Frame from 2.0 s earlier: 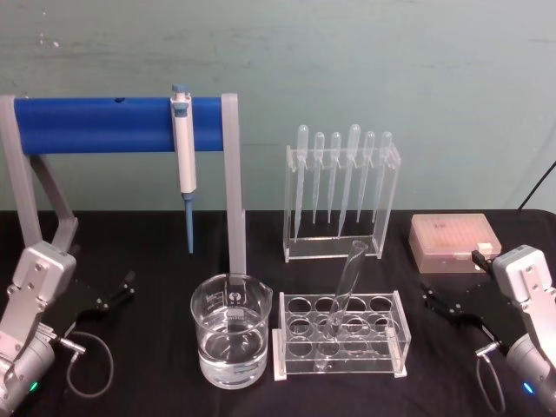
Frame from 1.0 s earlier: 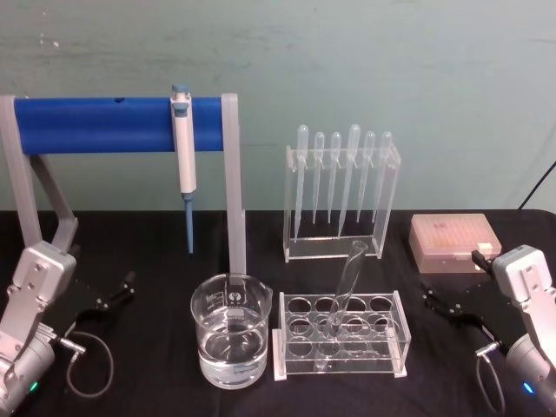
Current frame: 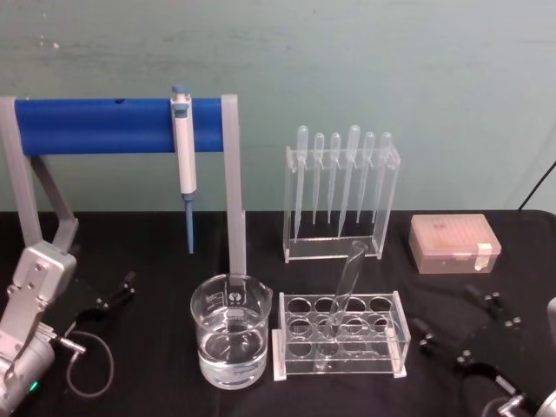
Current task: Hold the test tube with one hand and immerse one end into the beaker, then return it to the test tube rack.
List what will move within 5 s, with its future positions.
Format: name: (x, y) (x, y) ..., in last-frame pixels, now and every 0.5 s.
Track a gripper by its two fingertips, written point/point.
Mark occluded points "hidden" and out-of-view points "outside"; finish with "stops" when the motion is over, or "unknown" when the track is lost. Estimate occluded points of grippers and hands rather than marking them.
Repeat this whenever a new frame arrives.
glass test tube: (340, 306) (340, 306) (340, 306) (340, 304) (344, 294) (348, 285) (350, 275) (350, 264) (349, 256) (344, 255) (309, 245)
robot's right gripper: (417, 325)/(466, 292) (356, 300)/(401, 271) (322, 266)/(365, 251) (315, 264)/(346, 256) (327, 257)/(339, 254) (334, 242)/(341, 239) (329, 217)/(337, 212) (325, 208)/(332, 202) (324, 208)/(331, 203) (324, 208)/(332, 203) (279, 192)/(286, 186)

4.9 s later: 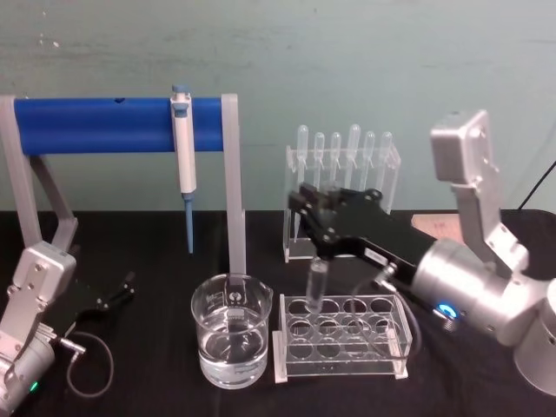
glass test tube: (321, 248) (258, 232) (245, 254) (233, 276) (232, 289) stops
robot's right gripper: (292, 199)/(299, 193) (224, 184)/(231, 177) (201, 206)/(208, 200) (200, 235)/(207, 229) (204, 252)/(211, 246) stops

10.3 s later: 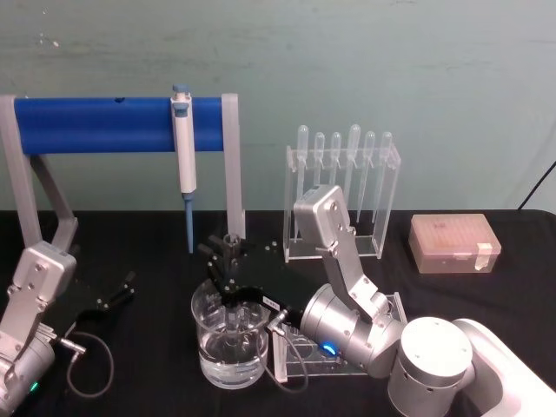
glass test tube: (232, 291) (232, 291) (232, 291) (232, 291) (232, 291) (232, 289) (232, 282) (233, 262) (260, 231) (329, 230) (347, 262)
robot's right gripper: (203, 251)/(210, 245) (203, 251)/(210, 245) (203, 251)/(210, 245) (203, 251)/(210, 245) (203, 251)/(210, 245) (203, 251)/(210, 245) (203, 251)/(210, 245) (200, 222)/(208, 215) (212, 180)/(220, 173) (299, 180)/(307, 173) (325, 217)/(333, 211)

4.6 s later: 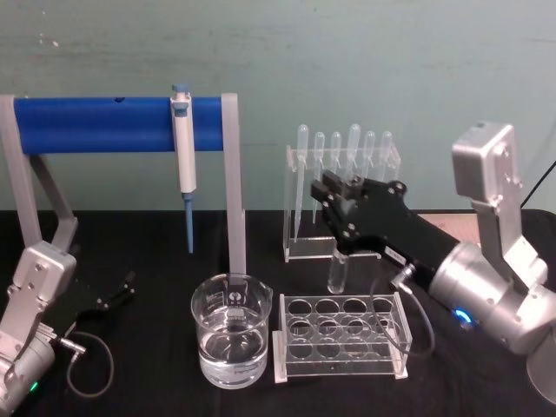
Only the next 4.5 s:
glass test tube: (345, 235) (347, 268) (340, 282) (336, 295) (333, 305) (337, 307) (344, 310) stops
robot's right gripper: (314, 187)/(321, 180) (323, 223)/(330, 217) (315, 239)/(323, 233) (312, 253)/(319, 247) (310, 264)/(317, 259) (301, 268)/(322, 252) (317, 240)/(361, 210) (407, 217)/(463, 194) (450, 247)/(506, 231) (446, 269)/(500, 252)

